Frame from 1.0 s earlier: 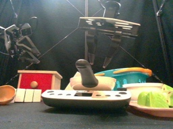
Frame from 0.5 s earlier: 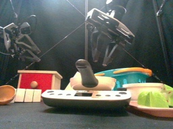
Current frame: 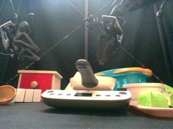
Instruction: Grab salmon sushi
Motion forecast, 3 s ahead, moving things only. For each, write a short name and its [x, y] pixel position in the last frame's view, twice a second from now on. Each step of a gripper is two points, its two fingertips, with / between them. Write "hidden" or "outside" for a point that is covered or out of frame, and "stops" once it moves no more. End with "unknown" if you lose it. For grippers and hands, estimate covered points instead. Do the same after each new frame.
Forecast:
left gripper: [39, 50]/[40, 59] [40, 46]/[41, 56] stops
right gripper: [100, 62]/[102, 64] [94, 66]/[95, 69] [94, 72]/[95, 74] [94, 76]/[97, 79] [95, 80]/[98, 83] [95, 82]/[98, 85] [95, 83]/[97, 85]

